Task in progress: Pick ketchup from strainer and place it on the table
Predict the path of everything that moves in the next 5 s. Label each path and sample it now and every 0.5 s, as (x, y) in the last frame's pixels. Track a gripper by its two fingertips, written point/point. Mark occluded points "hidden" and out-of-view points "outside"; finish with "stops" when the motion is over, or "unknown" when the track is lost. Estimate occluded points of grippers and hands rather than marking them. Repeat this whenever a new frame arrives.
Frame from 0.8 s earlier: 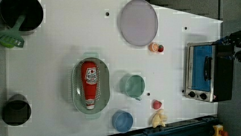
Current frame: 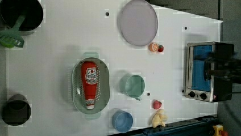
red ketchup bottle: (90, 83) (90, 83) (90, 83) (90, 83) (90, 83) (89, 84) (87, 86) (110, 79) (141, 70) (171, 60) (181, 64)
black robot gripper: (195, 57)/(207, 72) (129, 81)/(135, 80) (103, 87)/(109, 89) (87, 90)/(95, 93) (80, 90)/(92, 90) (81, 86)/(94, 86) (79, 88)/(92, 88) (102, 80)/(115, 82) (133, 68)/(145, 74) (163, 57)/(175, 66) (175, 60)/(185, 71)

